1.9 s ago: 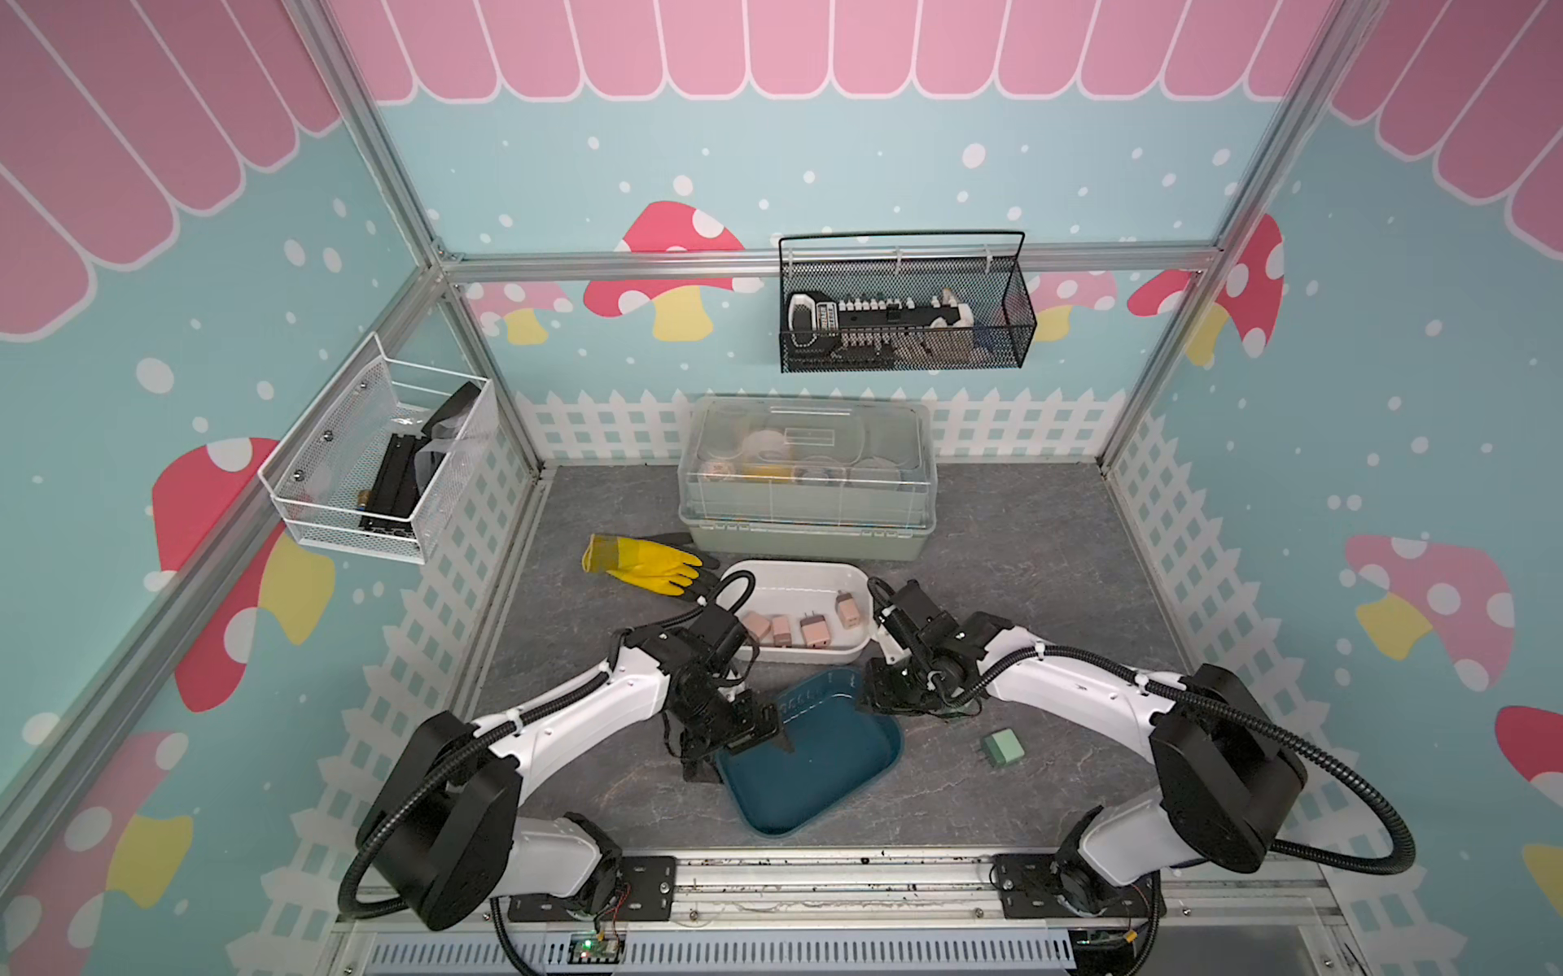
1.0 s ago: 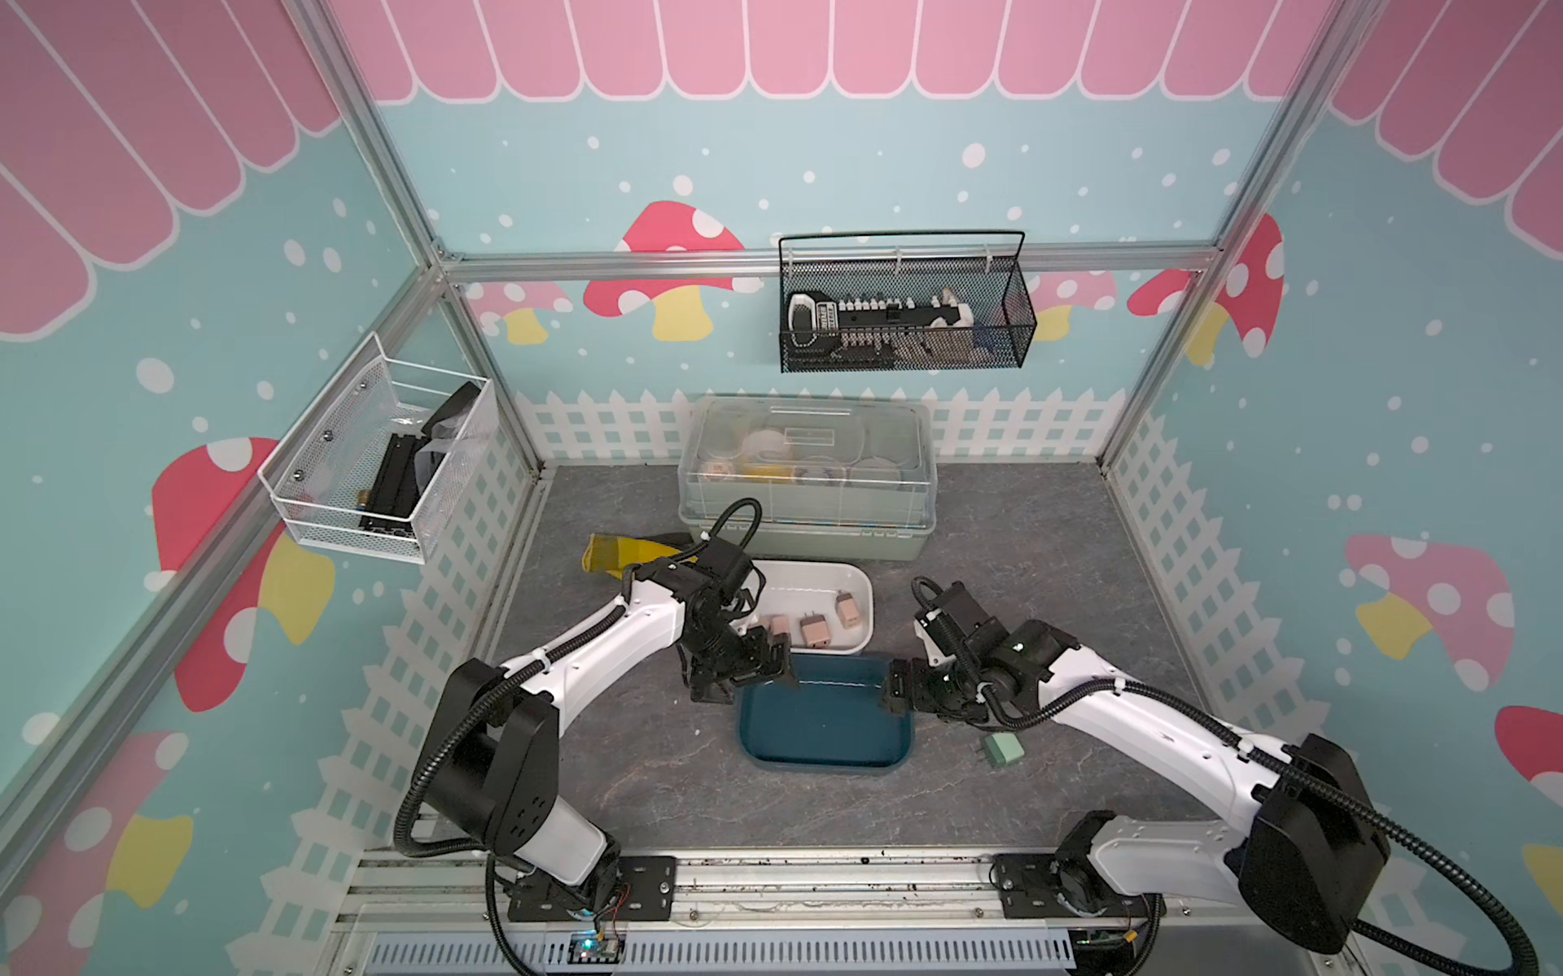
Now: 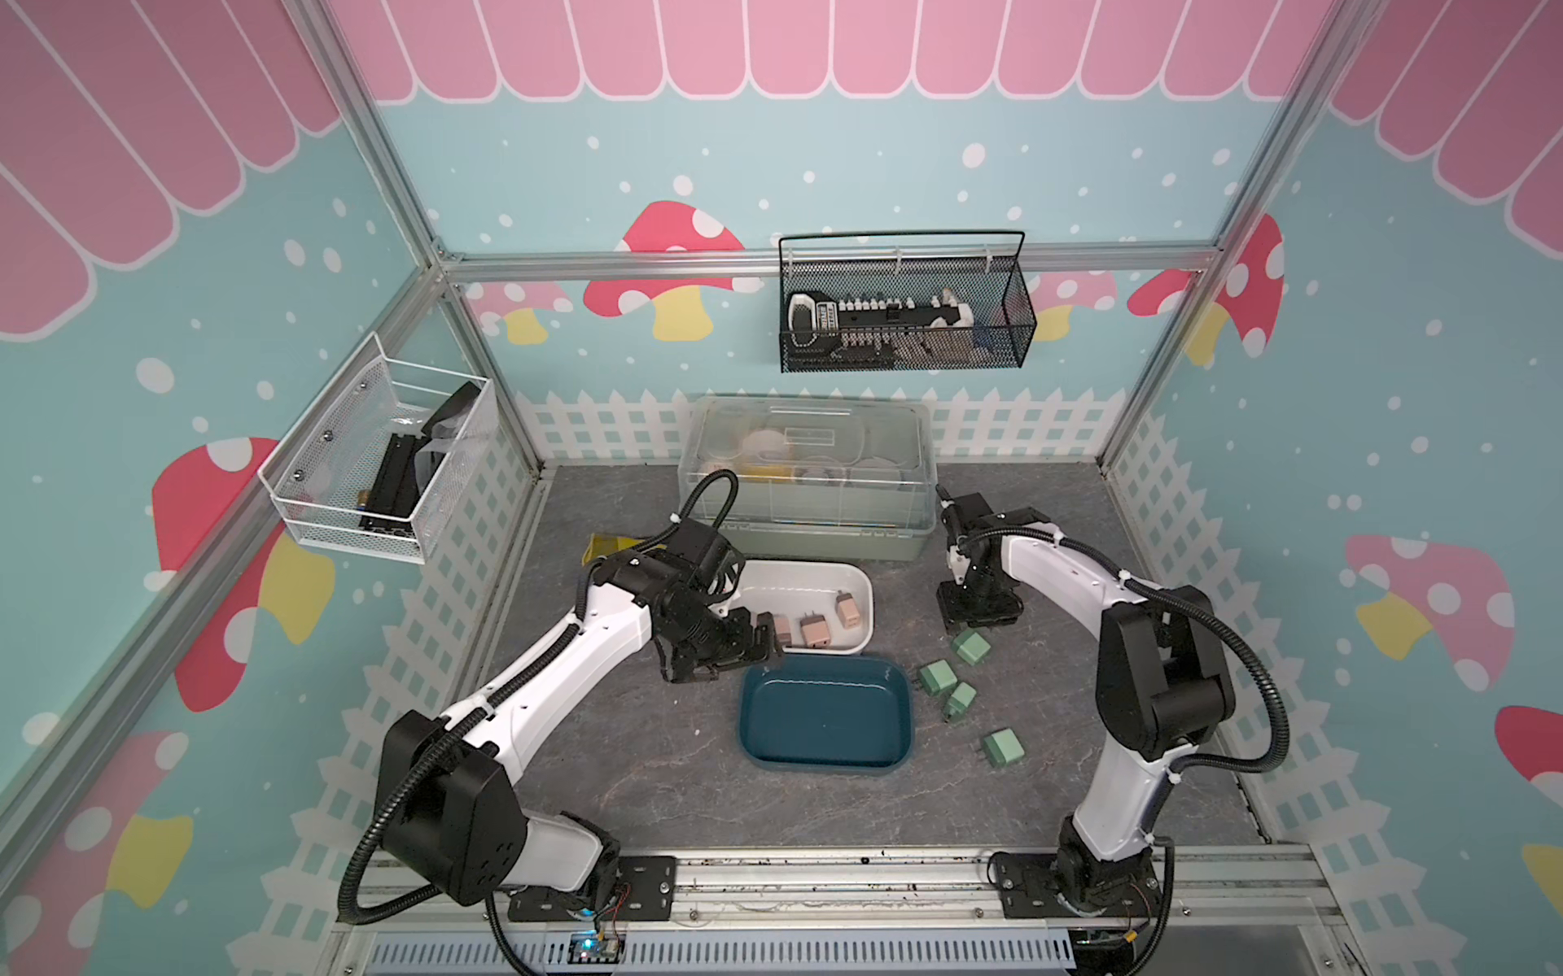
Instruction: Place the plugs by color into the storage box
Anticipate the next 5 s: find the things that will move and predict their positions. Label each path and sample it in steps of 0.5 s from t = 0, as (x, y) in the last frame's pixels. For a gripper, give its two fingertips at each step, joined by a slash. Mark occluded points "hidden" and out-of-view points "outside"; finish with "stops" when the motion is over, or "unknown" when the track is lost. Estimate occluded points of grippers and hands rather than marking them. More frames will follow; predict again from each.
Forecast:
green plug: (972, 647) (967, 651) (967, 650) (969, 644) hidden hidden (852, 710) (804, 710) stops
robot's left gripper: (721, 676)/(781, 662) (721, 675)/(780, 661) (721, 676)/(780, 662) (721, 677)/(780, 663) (721, 657)/(779, 643) (719, 654)/(778, 638) (706, 660)/(765, 642) (694, 665)/(754, 645) (687, 666)/(748, 645) (683, 639)/(744, 618) (683, 636)/(743, 615)
robot's right gripper: (950, 630)/(985, 626) (947, 658)/(979, 657) (948, 661)/(978, 662) (952, 652)/(972, 654) (933, 632)/(955, 633) (855, 694)/(877, 692) (836, 714)/(857, 711) (791, 712)/(810, 707) (770, 713)/(815, 702) (767, 683)/(821, 668) (941, 683)/(998, 694)

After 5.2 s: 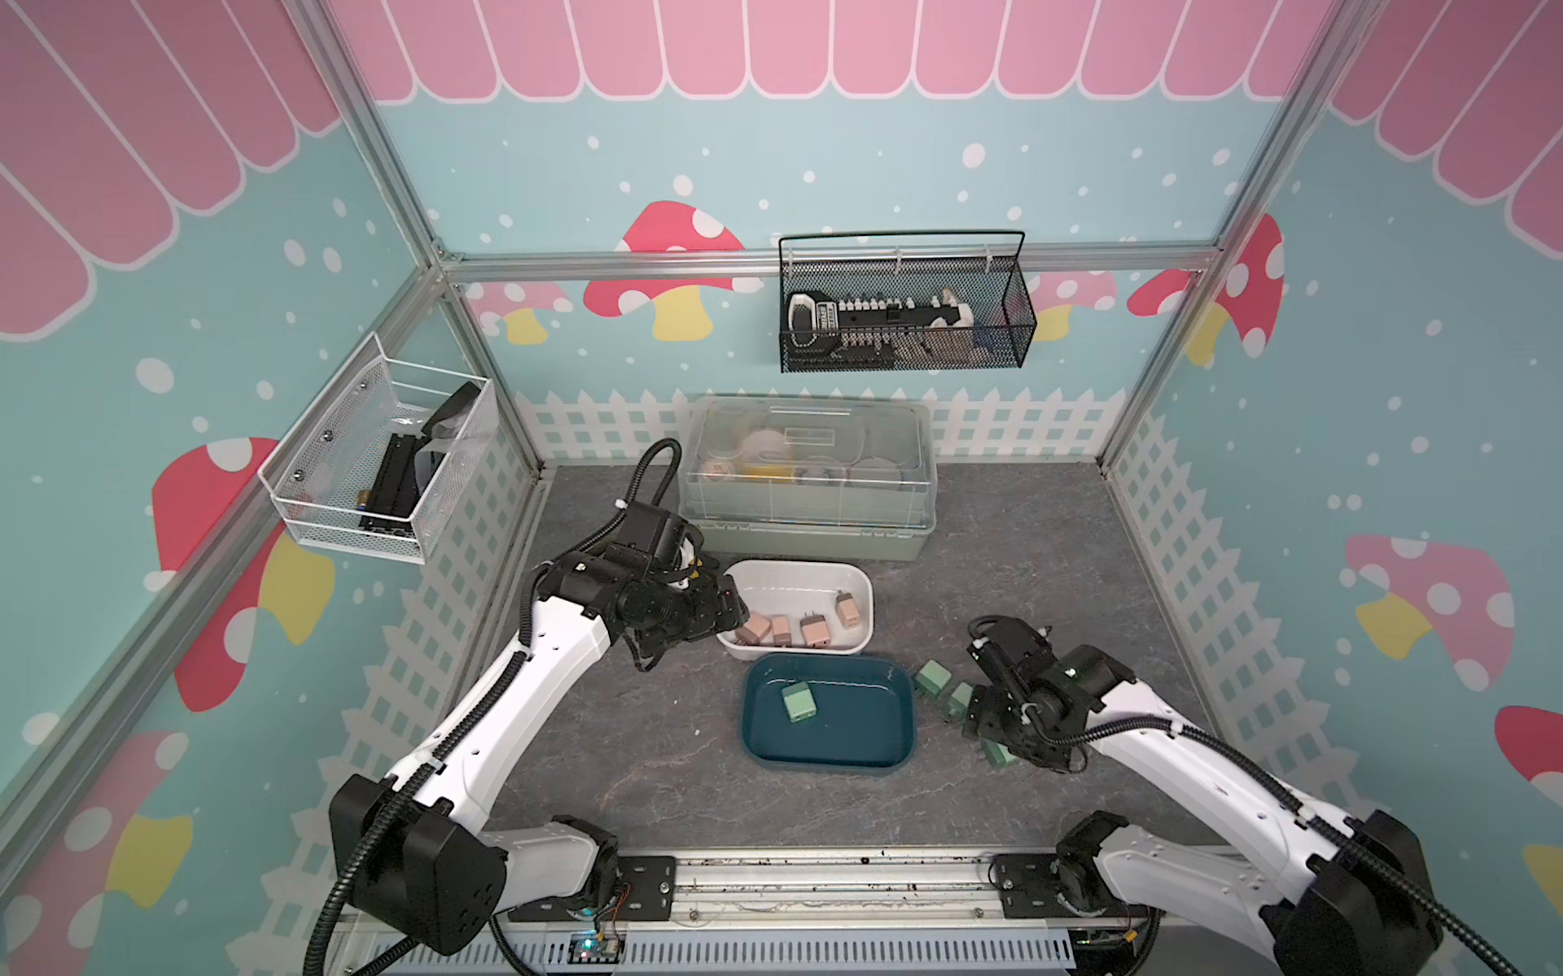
green plug: (1004, 747) hidden (999, 748) (998, 753) (970, 741) (905, 698) (864, 692) (840, 704) (830, 702) stops
robot's right gripper: (975, 728)/(1033, 751) (985, 749)/(1033, 788) (982, 722)/(1022, 762) (993, 741)/(1010, 756) (987, 713)/(1006, 727) (902, 654)/(923, 659) (836, 683)/(857, 680) (828, 699)/(847, 694) (802, 701)/(839, 691) (844, 633)/(892, 631) (944, 677)/(991, 691)

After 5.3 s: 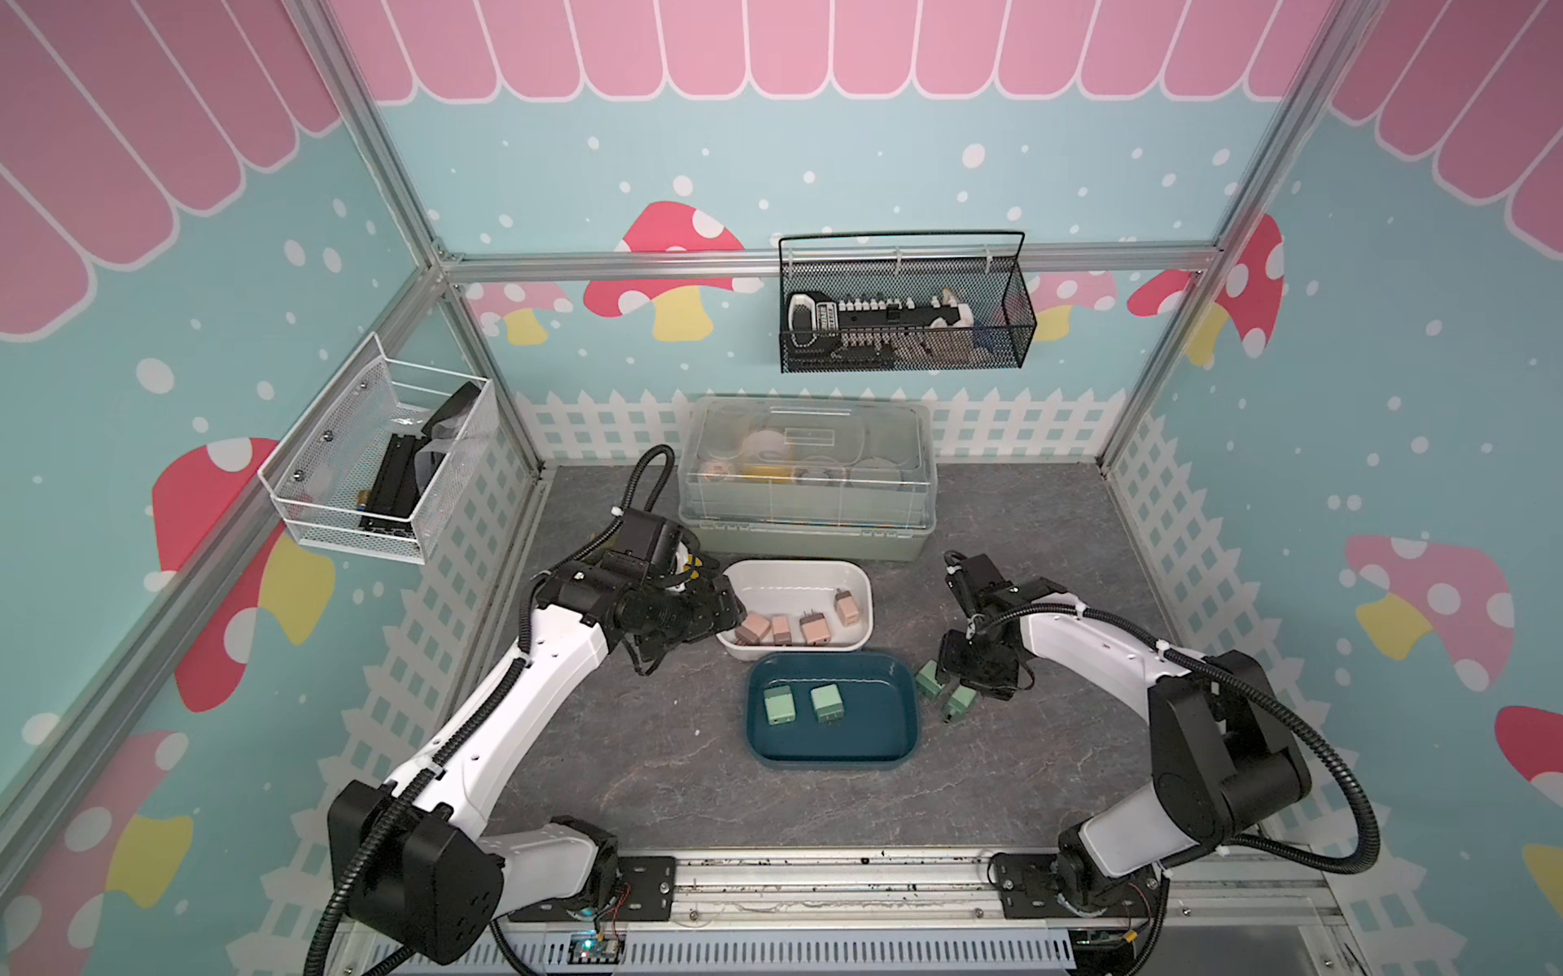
green plug: (960, 698) (958, 702) (962, 705) (949, 694) (854, 698) (819, 708) (807, 700) stops
robot's right gripper: (941, 679)/(979, 691) (946, 683)/(963, 689) (958, 705)/(971, 710) (945, 671)/(959, 673) (843, 689)/(856, 687) (803, 711)/(816, 706) (796, 694)/(808, 688) (789, 698)/(817, 686) (802, 648)/(847, 636) (917, 663)/(964, 672) (908, 659)/(954, 671)

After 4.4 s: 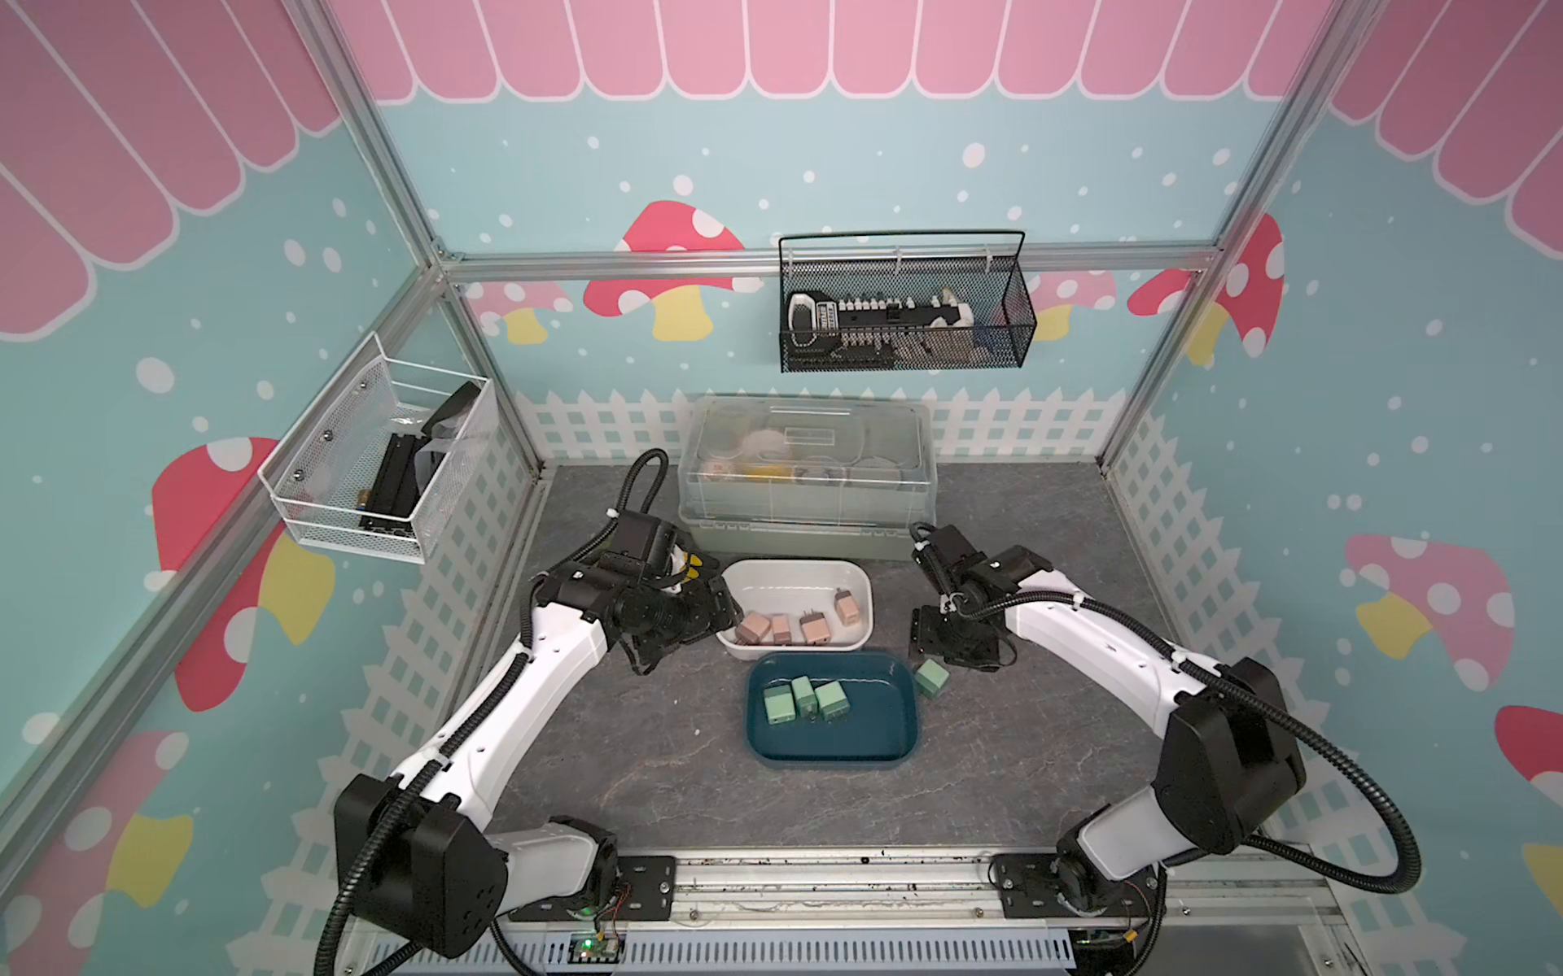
green plug: (930, 676) (930, 676) (929, 679) (945, 684) (945, 665) (902, 694) (874, 712) (862, 712) stops
robot's left gripper: (683, 642)/(740, 616) (684, 641)/(740, 616) (682, 639)/(739, 614) (681, 639)/(738, 613) (683, 634)/(739, 608) (684, 632)/(740, 606) (684, 633)/(740, 607) (682, 637)/(739, 611) (676, 634)/(733, 609) (596, 626)/(657, 594) (558, 647)/(623, 625)
robot's right gripper: (915, 654)/(963, 662) (908, 658)/(953, 671) (916, 674)/(960, 688) (935, 679)/(958, 688) (934, 656)/(955, 664) (879, 695)/(903, 696) (854, 713)/(877, 712) (845, 712)/(873, 709) (846, 696)/(884, 693) (950, 629)/(1016, 636) (1025, 619)/(1095, 626)

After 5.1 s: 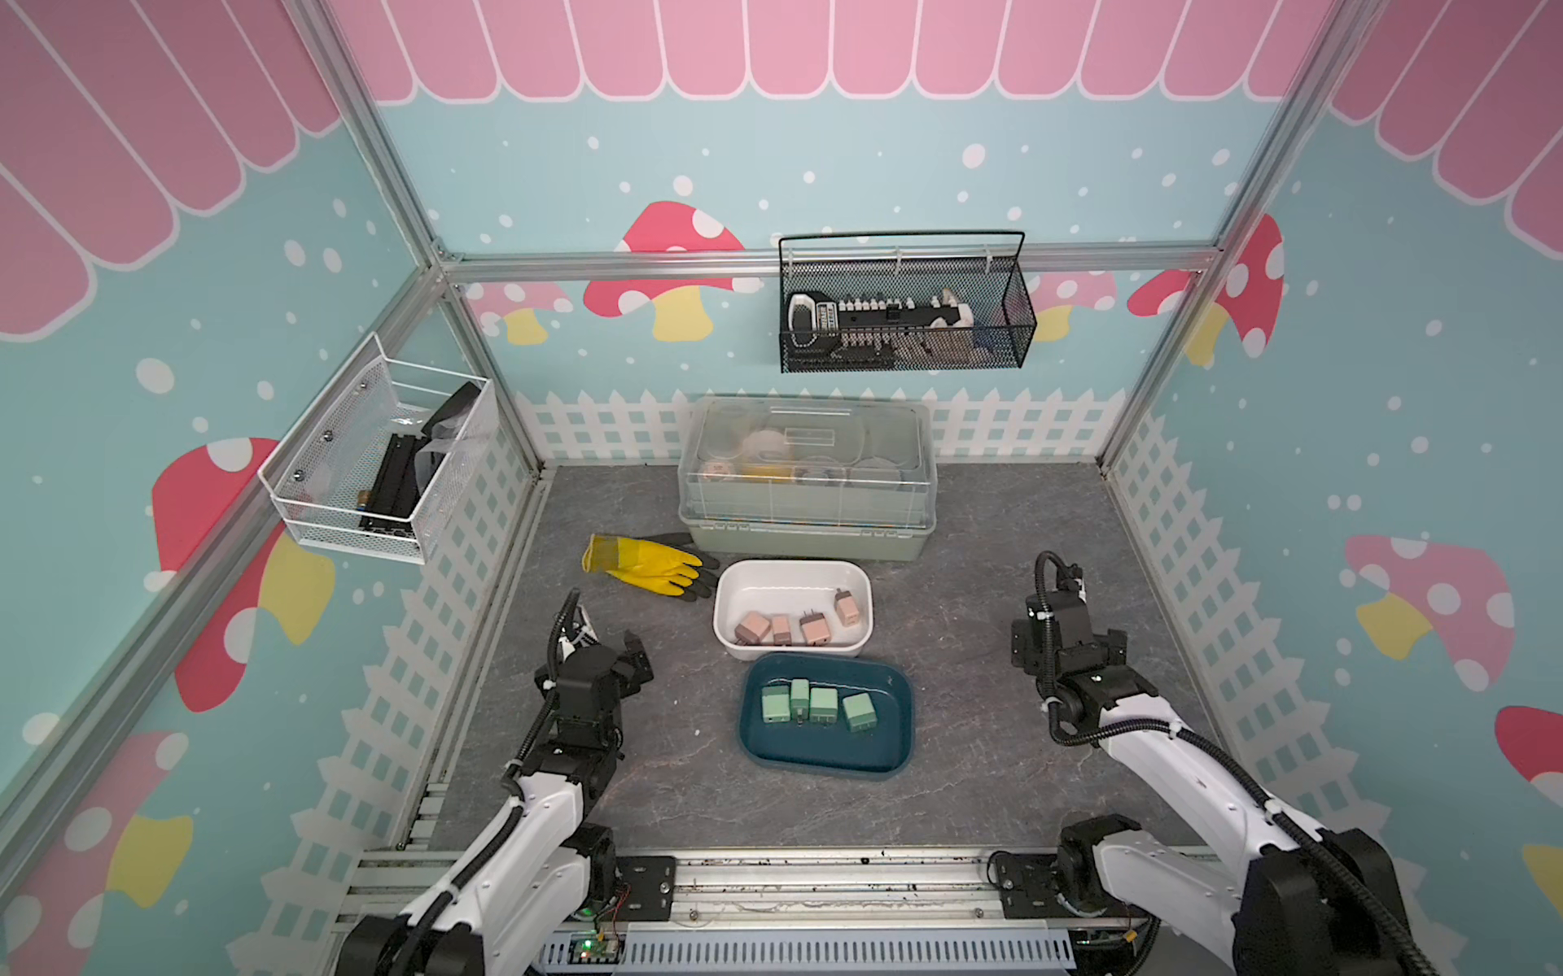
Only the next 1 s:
robot's left gripper: (565, 655)/(629, 634) (604, 596)/(662, 590) (605, 580)/(664, 575)
robot's right gripper: (1033, 630)/(1101, 638) (1028, 599)/(1089, 605) (1021, 595)/(1084, 602)

